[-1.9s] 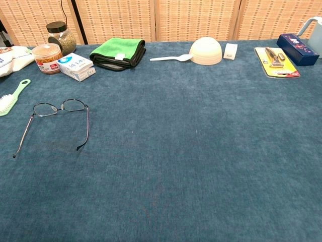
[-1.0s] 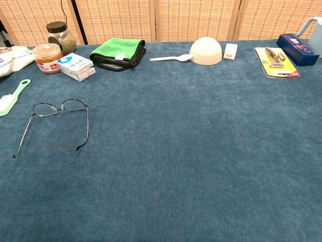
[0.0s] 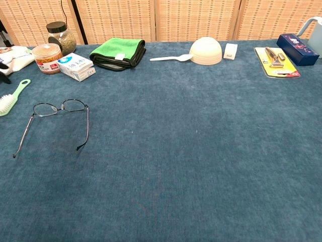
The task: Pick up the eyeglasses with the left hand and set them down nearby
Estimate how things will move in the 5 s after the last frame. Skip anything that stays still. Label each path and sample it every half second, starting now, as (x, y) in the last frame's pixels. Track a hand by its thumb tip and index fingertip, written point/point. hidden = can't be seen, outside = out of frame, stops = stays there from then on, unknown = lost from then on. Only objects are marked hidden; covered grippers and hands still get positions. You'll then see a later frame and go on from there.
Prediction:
thin metal-framed eyeglasses: (56, 118) (56, 118) (55, 118) (55, 118) (59, 118) (60, 116) (60, 118) (62, 121) (69, 126) (95, 124) (104, 107)
five-fingered robot hand: (0, 116)/(10, 83) (13, 129)/(48, 96) (33, 134)/(66, 104) (21, 131)/(58, 100) (28, 136)/(66, 105) (26, 137)/(63, 107) (31, 135)/(63, 111) (39, 130)/(59, 115) (55, 121)/(64, 115) (82, 120)/(90, 115) (80, 120)/(114, 89)

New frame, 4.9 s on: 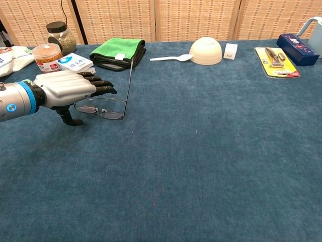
thin metal-framed eyeglasses: (105, 106) (101, 110) (103, 110) (103, 110) (103, 110) (101, 112) (100, 113) (100, 113) (100, 113) stops
five-fingered robot hand: (82, 123)/(117, 93) (69, 112)/(105, 76) (72, 114)/(114, 68) (104, 140)/(152, 90) (132, 138)/(173, 91) (121, 127)/(151, 86) (101, 130)/(125, 91) (107, 117)/(125, 75) (121, 111)/(132, 75) (127, 117)/(138, 83) (126, 116)/(136, 81)

